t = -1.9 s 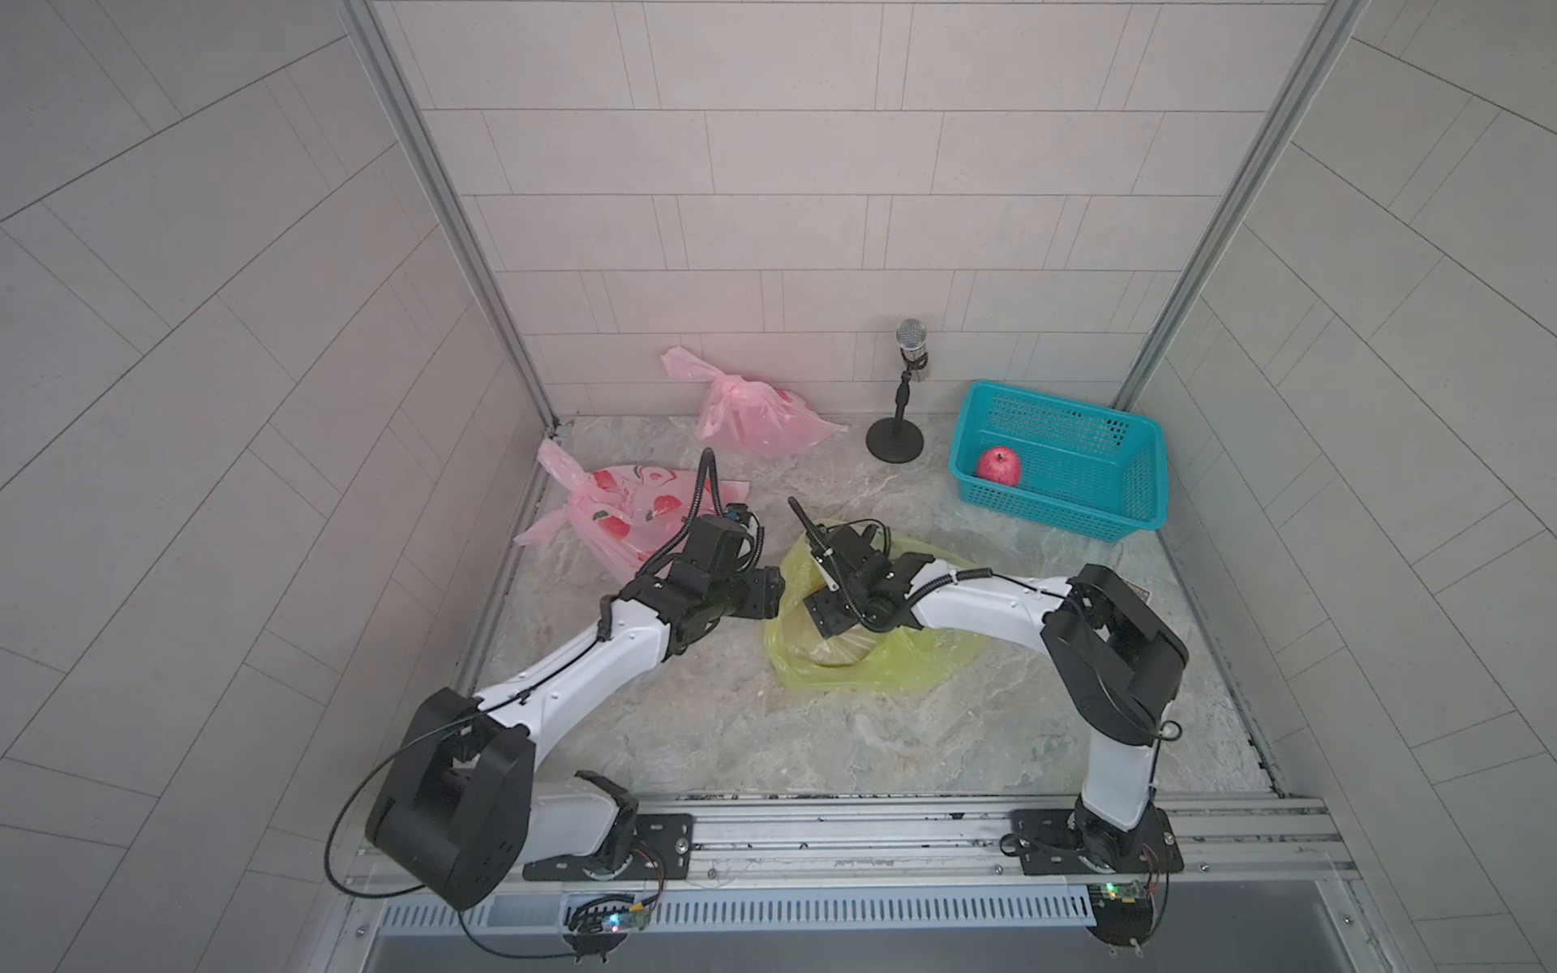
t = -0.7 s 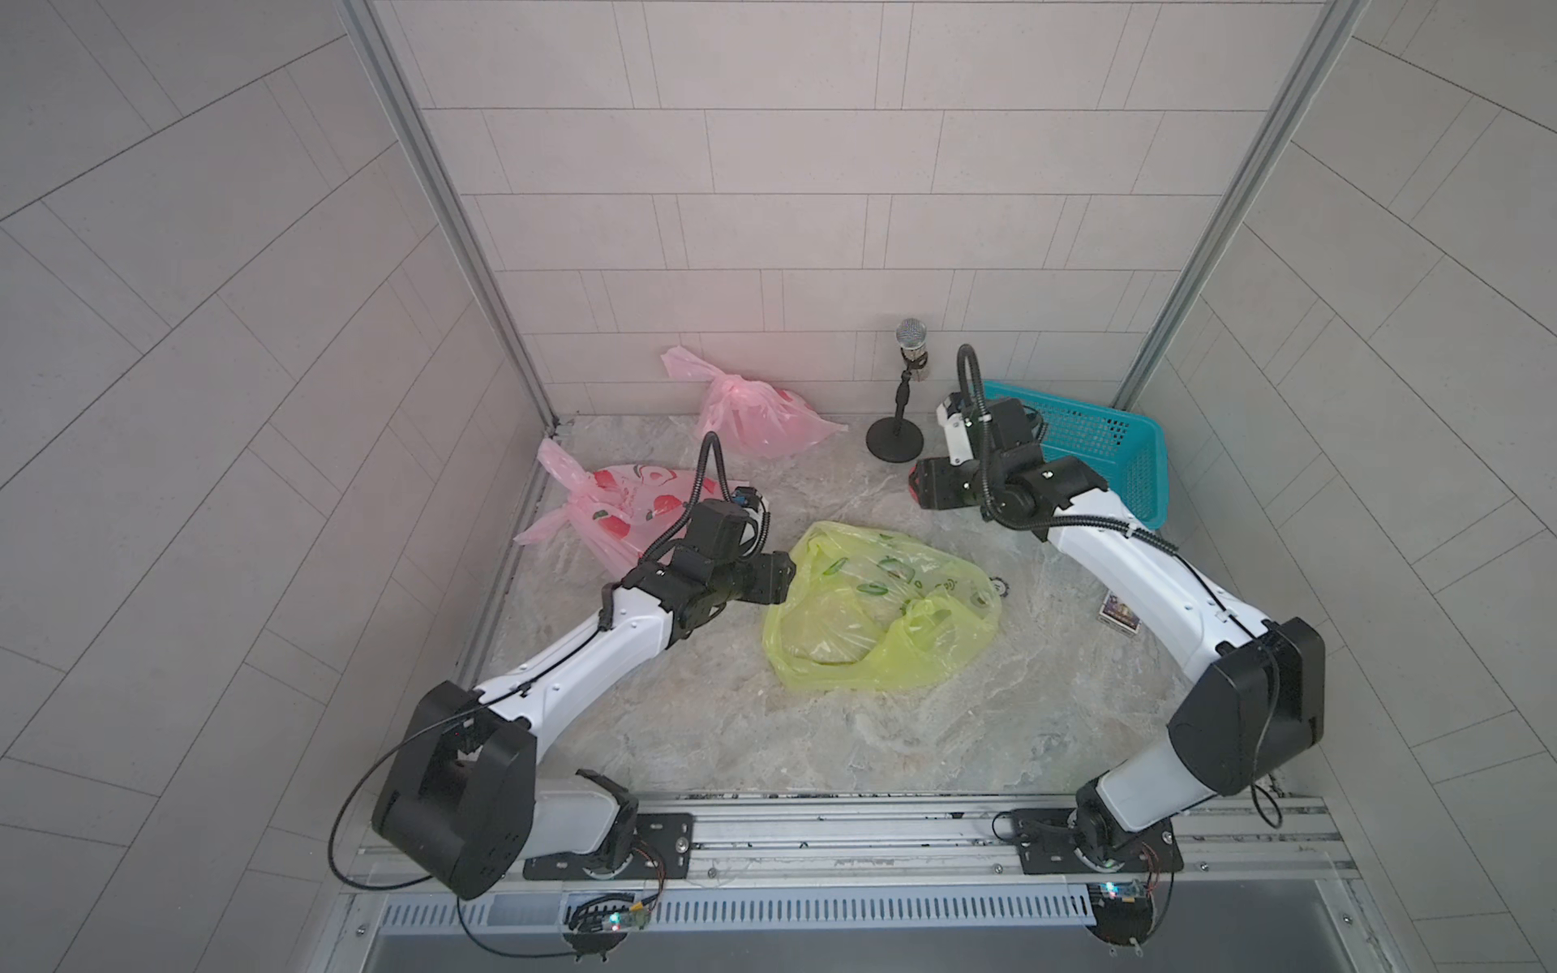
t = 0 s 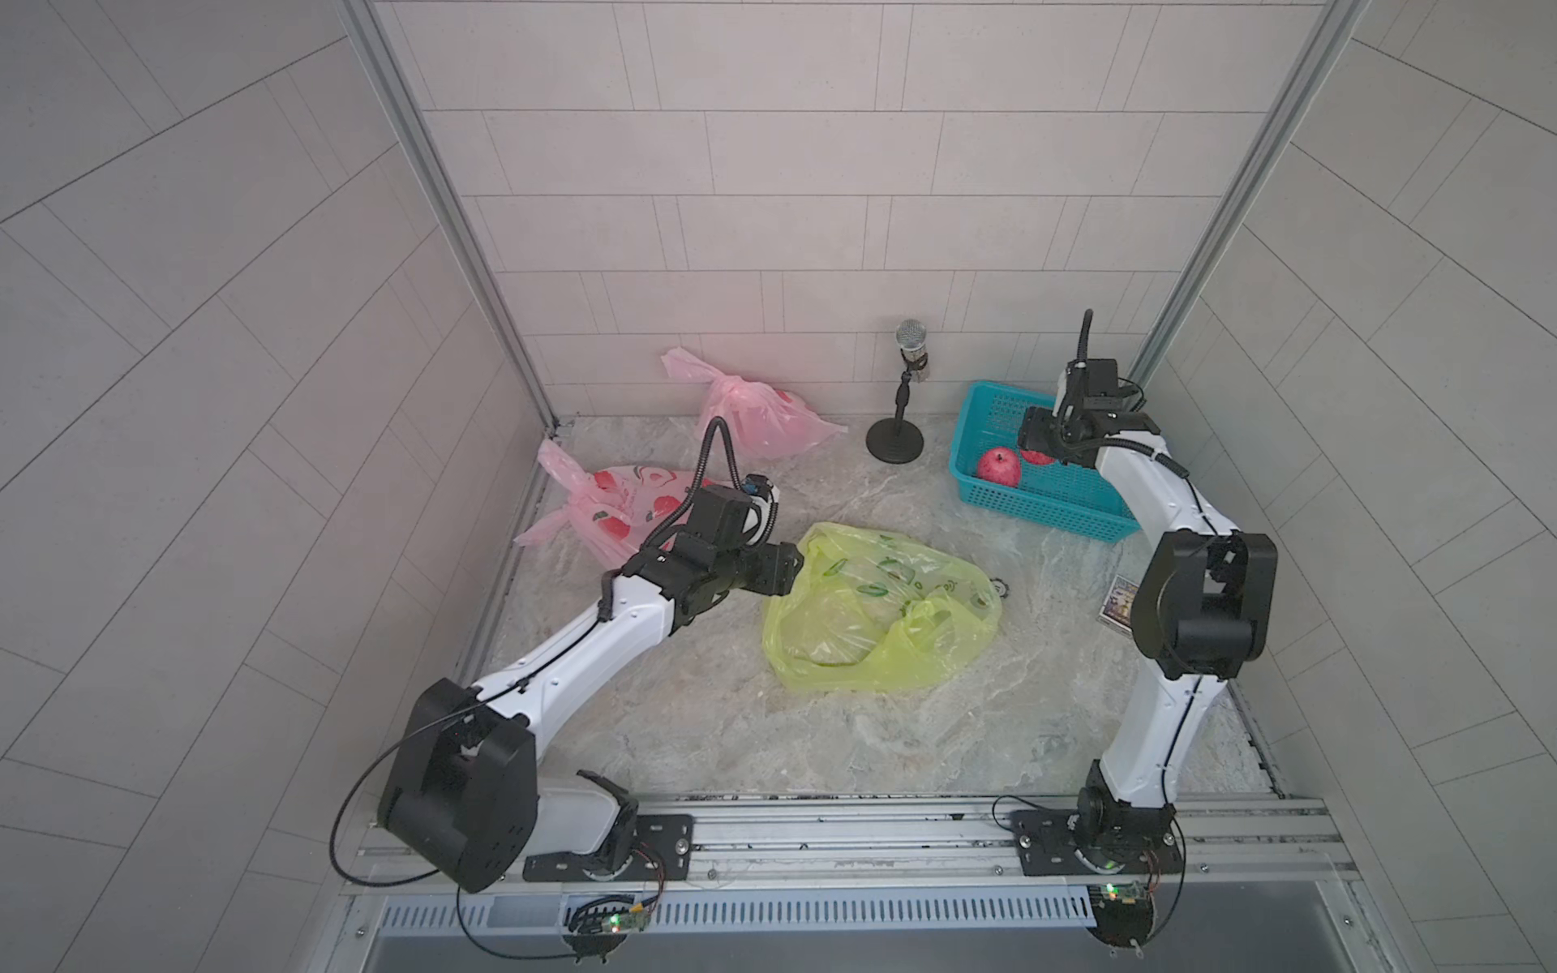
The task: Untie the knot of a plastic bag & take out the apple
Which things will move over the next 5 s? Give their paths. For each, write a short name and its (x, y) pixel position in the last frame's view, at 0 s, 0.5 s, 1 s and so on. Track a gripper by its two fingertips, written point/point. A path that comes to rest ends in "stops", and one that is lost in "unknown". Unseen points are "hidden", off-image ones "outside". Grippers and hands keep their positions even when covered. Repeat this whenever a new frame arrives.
yellow-green plastic bag: (878, 608) (878, 608) (878, 608) (878, 608) (878, 608) (878, 608) (874, 608) (717, 563) (611, 578) (555, 603) (534, 616)
red apple: (1036, 448) (1050, 477) (1042, 479) (1039, 481) (1039, 482) hidden hidden hidden hidden hidden (1044, 482)
left gripper: (800, 564)/(798, 574) (800, 564)/(798, 574) (805, 564)/(802, 574) (808, 562)/(803, 579) (811, 561)/(803, 585) (815, 571)/(807, 595) (795, 578)/(792, 587) (657, 552)/(657, 559) (539, 554)/(539, 561) (471, 587)/(471, 594) (475, 589)/(475, 611)
right gripper: (1024, 426)/(1032, 457) (1036, 455)/(1043, 485) (1027, 462)/(1037, 491) (1020, 460)/(1032, 494) (1017, 452)/(1023, 486) (996, 448)/(999, 482) (968, 457)/(975, 491) (936, 487)/(948, 521) (917, 500)/(931, 532) (911, 507)/(925, 539) (905, 514)/(921, 544)

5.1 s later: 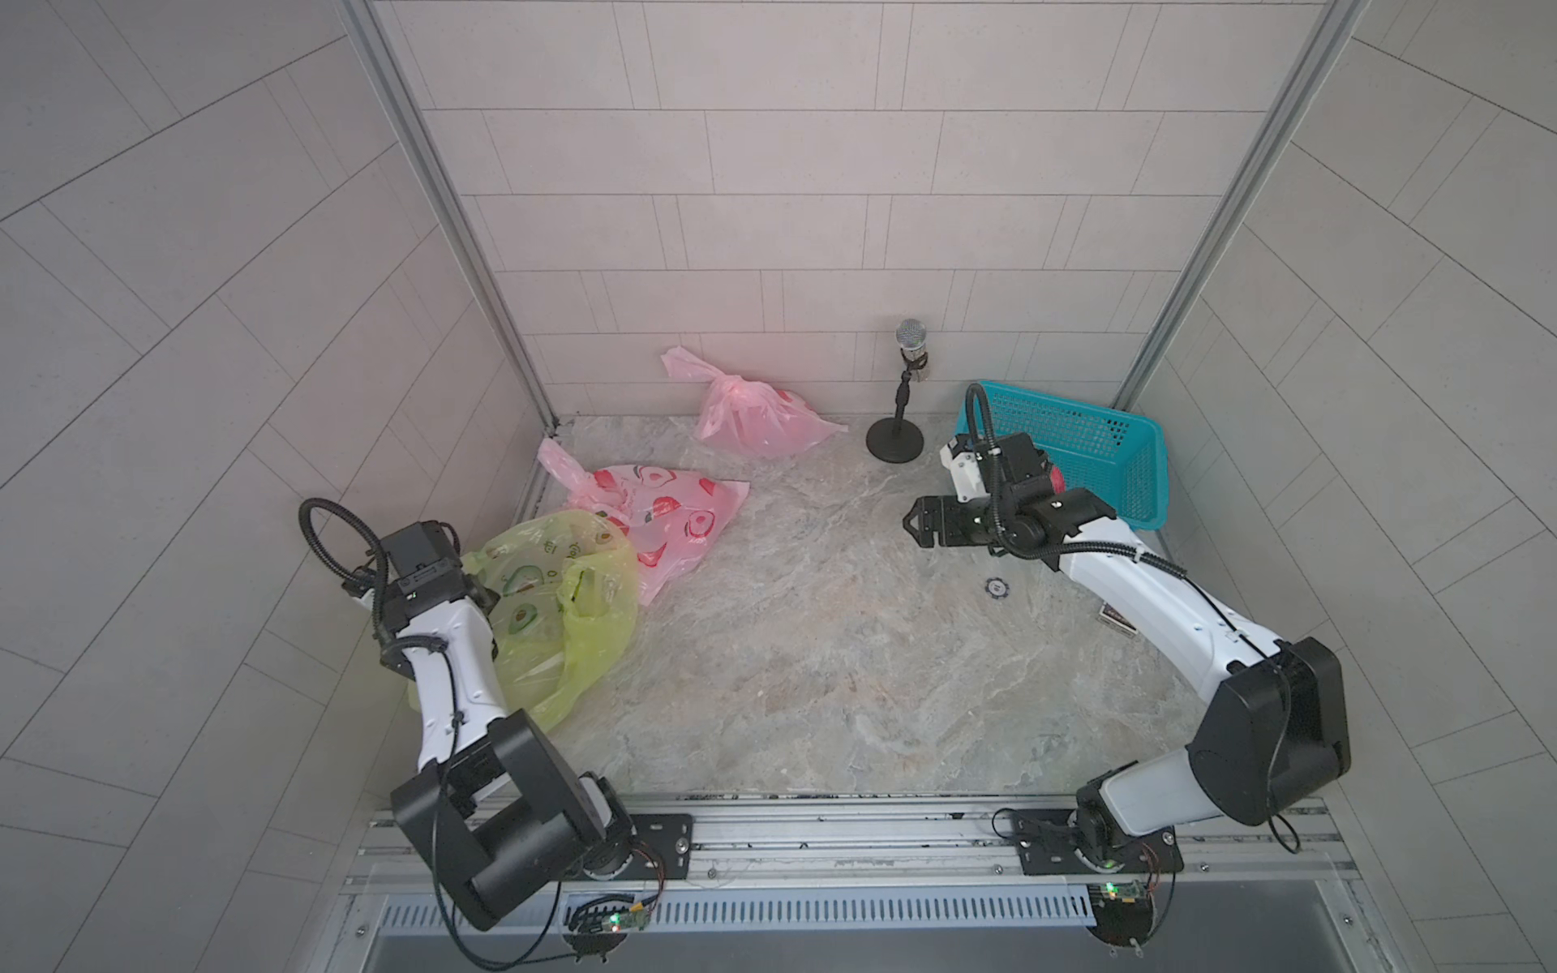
pink plastic bag with red print: (642, 518) (642, 518) (642, 518) (642, 518) (642, 518) (666, 510) (705, 493) (772, 524) (827, 563) (826, 574) (825, 580)
left gripper: (482, 586)/(482, 613) (489, 536)/(501, 559) (533, 495)/(553, 524) (596, 472)/(607, 498) (606, 482)/(611, 495) (627, 472)/(629, 480) (681, 445)/(682, 452) (778, 478)/(775, 486) (820, 507)/(817, 515) (814, 527)/(811, 535) (799, 544)/(796, 553)
right gripper: (903, 516)/(920, 545) (902, 512)/(919, 541) (897, 516)/(915, 545) (894, 517)/(913, 546) (890, 509)/(906, 537) (887, 507)/(903, 533) (882, 509)/(903, 537) (862, 507)/(891, 538) (857, 512)/(882, 541) (875, 530)/(896, 559) (890, 534)/(916, 566)

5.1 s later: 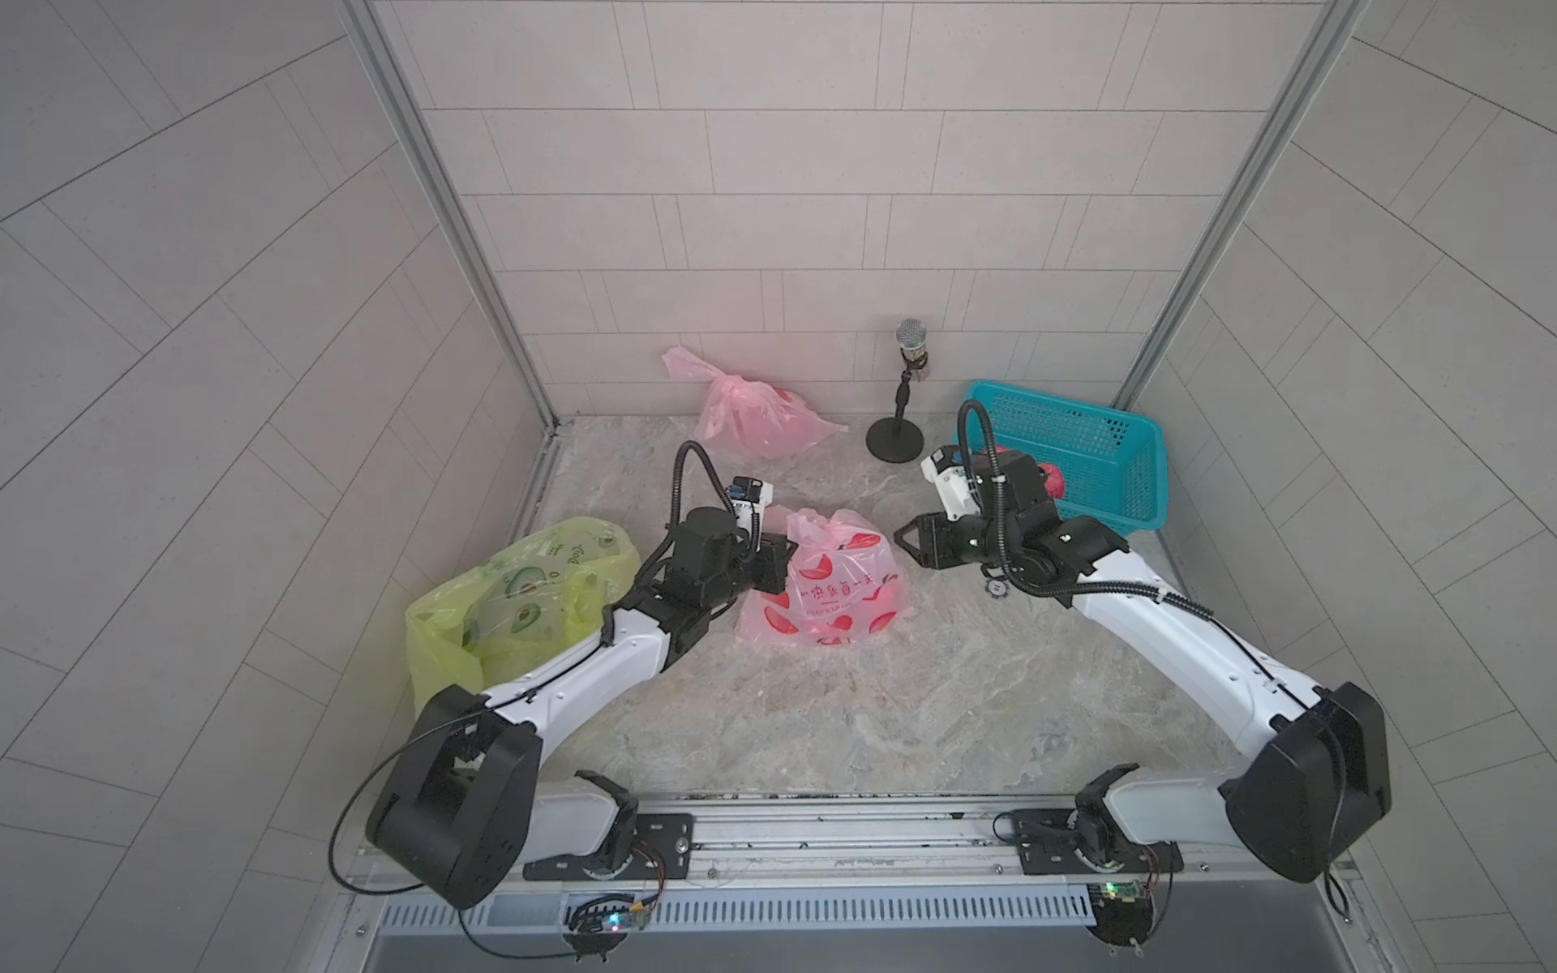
pink plastic bag with red print: (825, 581) (825, 586) (829, 589) (834, 591) (830, 597) (830, 602) (835, 608) (843, 614) (841, 607) (838, 596) (839, 583)
left gripper: (795, 547)/(793, 557) (813, 559)/(810, 567) (814, 564)/(812, 572) (813, 574)/(810, 584) (827, 542)/(812, 574) (858, 559)/(833, 589) (846, 577)/(827, 599) (812, 593)/(805, 602) (800, 570)/(796, 578) (794, 537)/(789, 546) (793, 540)/(783, 570)
right gripper: (893, 535)/(920, 567) (844, 538)/(871, 564) (870, 551)/(891, 573) (905, 559)/(912, 569) (895, 572)/(900, 579) (893, 577)/(898, 585) (905, 575)/(910, 584) (923, 570)/(928, 580) (921, 586)/(929, 597) (914, 606)/(925, 621) (892, 553)/(918, 580)

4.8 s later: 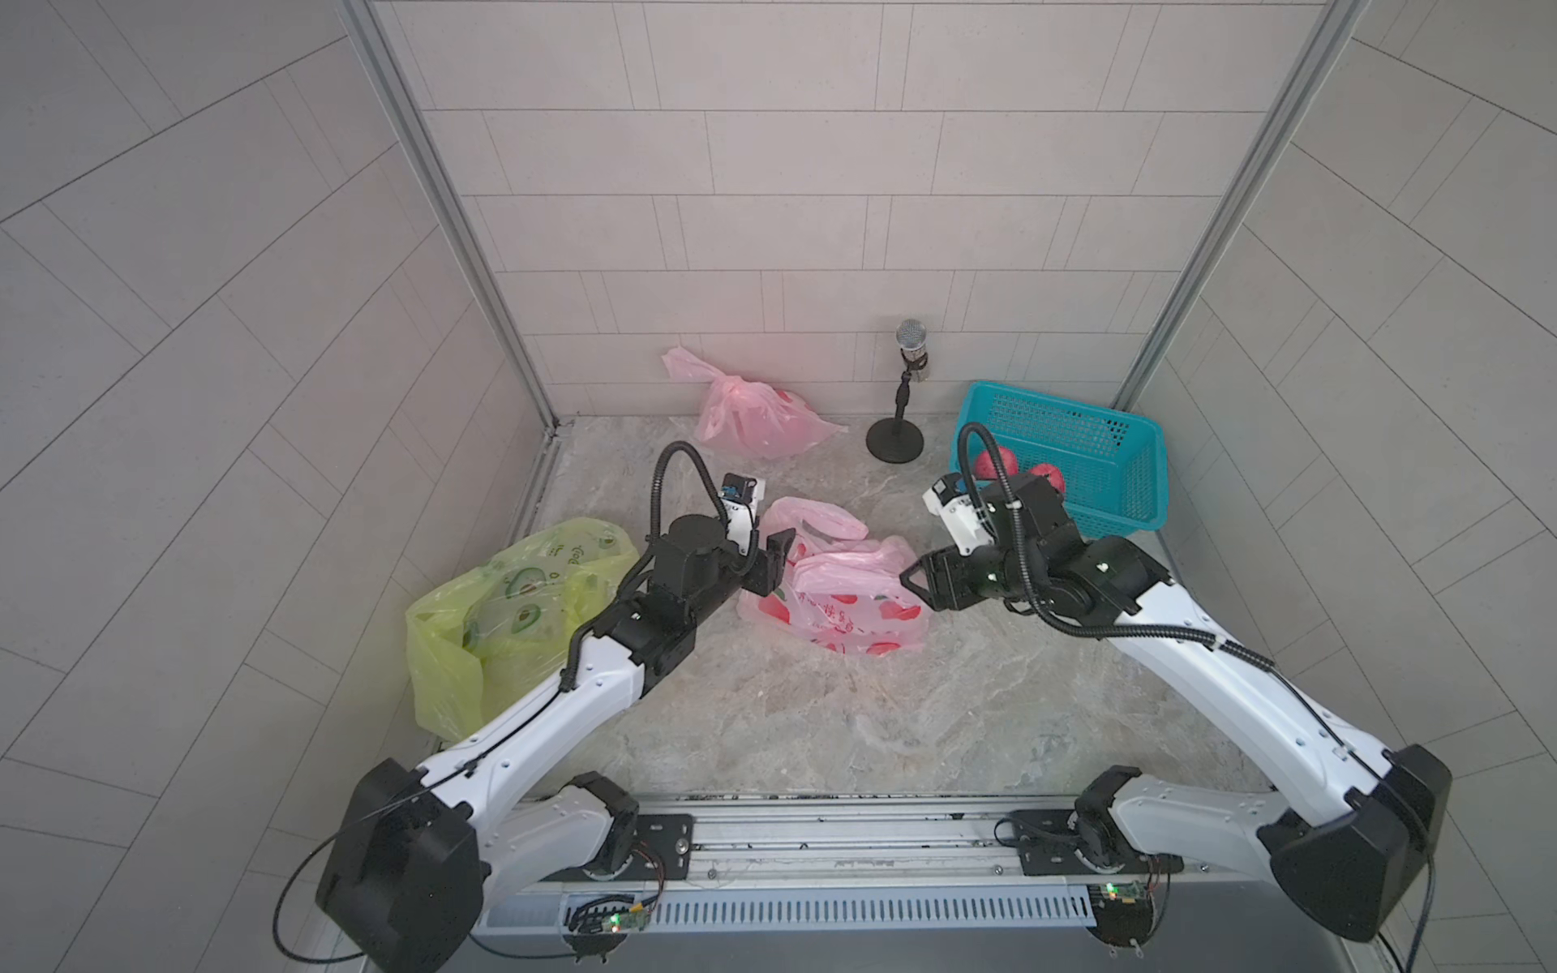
pink plastic bag with red print: (837, 584) (842, 581) (839, 603) (845, 619) (850, 620) (854, 603) (858, 585) (855, 575) stops
left gripper: (793, 530)/(786, 552) (793, 555)/(778, 596) (813, 577)/(800, 611) (821, 594)/(811, 618) (815, 598)/(810, 610) (779, 580)/(776, 589) (742, 561)/(742, 569) (746, 543)/(742, 557) (759, 526)/(748, 554) (774, 525)/(752, 564) (805, 513)/(778, 555)
right gripper: (900, 577)/(927, 606) (881, 518)/(905, 542) (830, 608)/(859, 625) (840, 615)/(864, 630) (845, 620)/(859, 632) (903, 603)/(912, 612) (961, 585)/(965, 593) (950, 559)/(958, 571) (916, 531)/(930, 550) (893, 535)/(912, 567) (864, 555)/(888, 581)

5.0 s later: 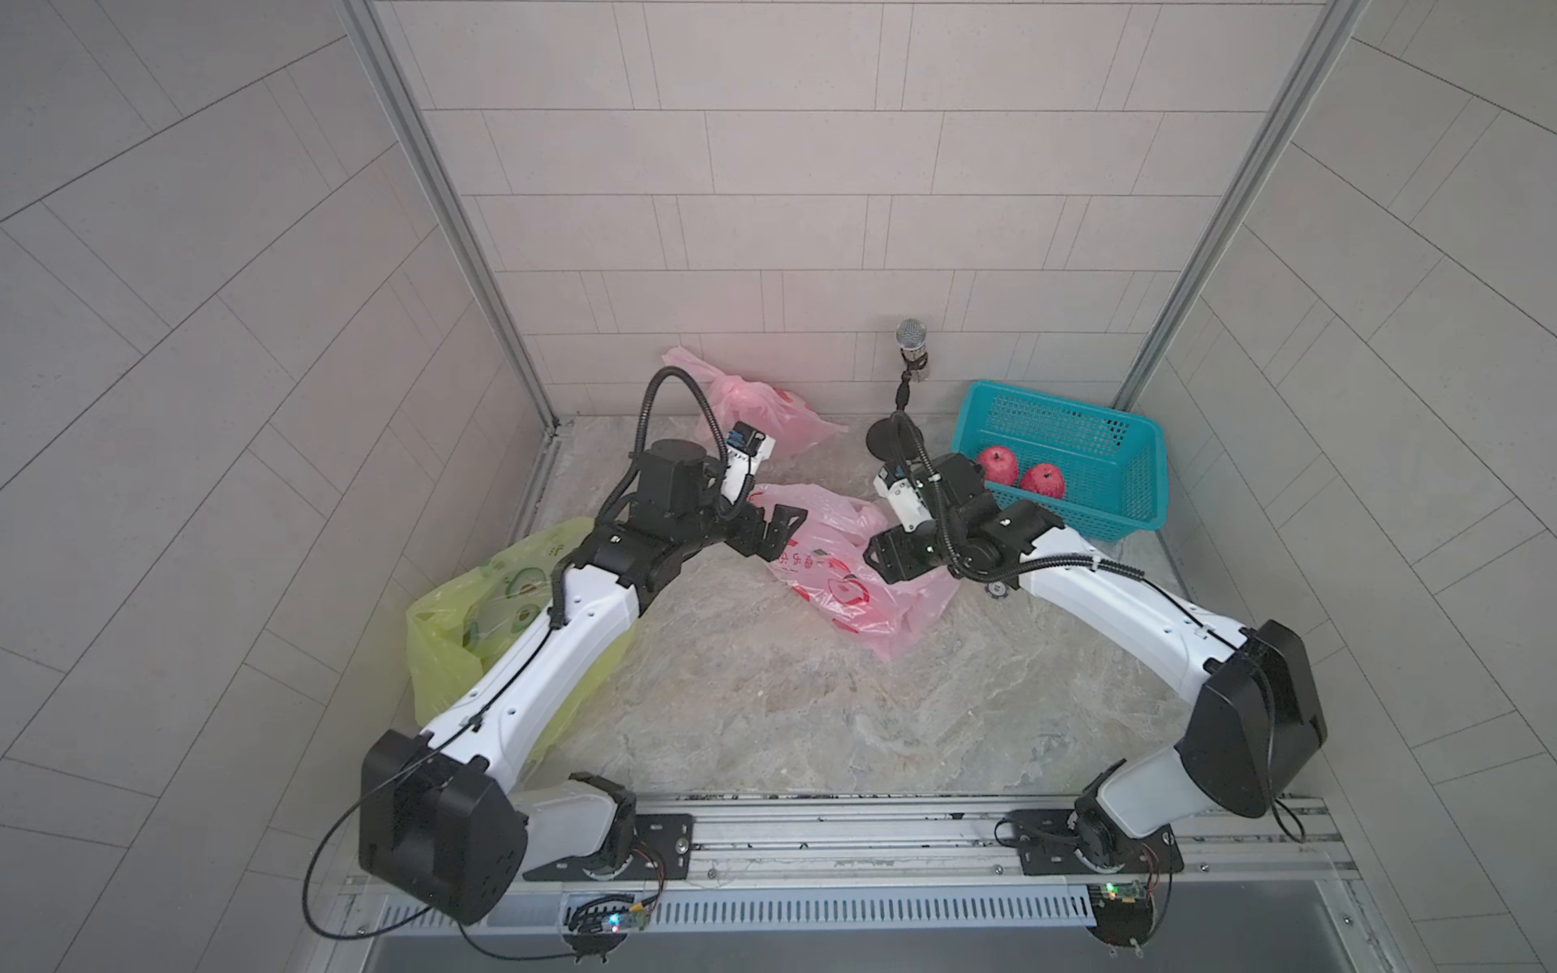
pink plastic bag with red print: (856, 567) (854, 577) (854, 581) (854, 582) (854, 585) (854, 591) (860, 605) (862, 599) (865, 594) (868, 599) (867, 609)
left gripper: (805, 513)/(778, 555) (854, 550)/(822, 581) (848, 560)/(815, 590) (846, 577)/(822, 595) (807, 543)/(794, 555) (769, 517)/(767, 524) (760, 566)/(759, 577) (788, 545)/(782, 564) (831, 545)/(814, 576) (838, 609)/(822, 636) (802, 639)/(797, 649)
right gripper: (864, 555)/(888, 581) (871, 601)/(895, 625) (872, 601)/(897, 625) (875, 607)/(899, 627) (905, 624)/(920, 639) (936, 641)/(941, 650) (951, 640)/(955, 653) (943, 617)/(953, 636) (929, 591)/(950, 619) (902, 583)/(921, 605) (961, 594)/(963, 606)

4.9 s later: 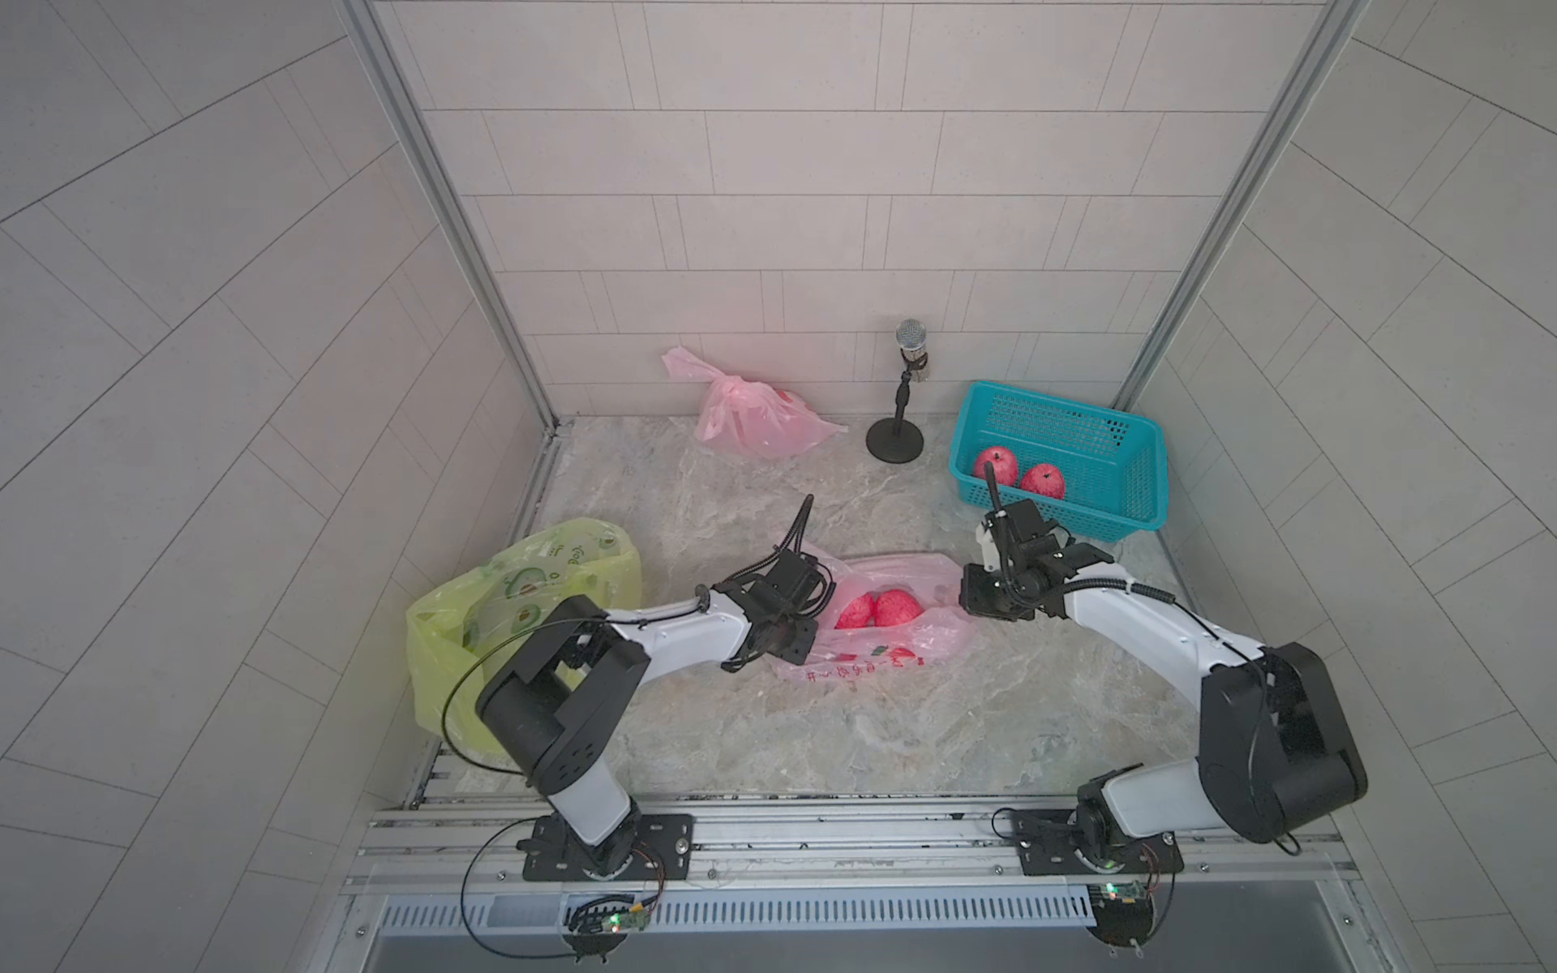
red apple: (895, 608) (887, 604) (885, 603) (885, 603) (885, 603) (885, 603) (884, 603) (883, 602) (882, 597) (881, 591) (913, 518)
left gripper: (805, 642)/(800, 652) (787, 626)/(784, 636) (791, 606)/(785, 625) (800, 585)/(790, 616) (809, 602)/(799, 632) (810, 619)/(799, 646) (810, 626)/(799, 648) (810, 628)/(800, 647) (810, 628)/(800, 647) (810, 628)/(800, 647) (818, 599)/(804, 631)
right gripper: (961, 591)/(963, 603) (959, 607)/(961, 617) (946, 597)/(954, 614) (930, 580)/(944, 606) (878, 585)/(896, 617) (858, 585)/(875, 619) (859, 588)/(875, 621) (860, 590)/(874, 622) (863, 584)/(877, 617) (866, 579)/(881, 613) (904, 504)/(917, 542)

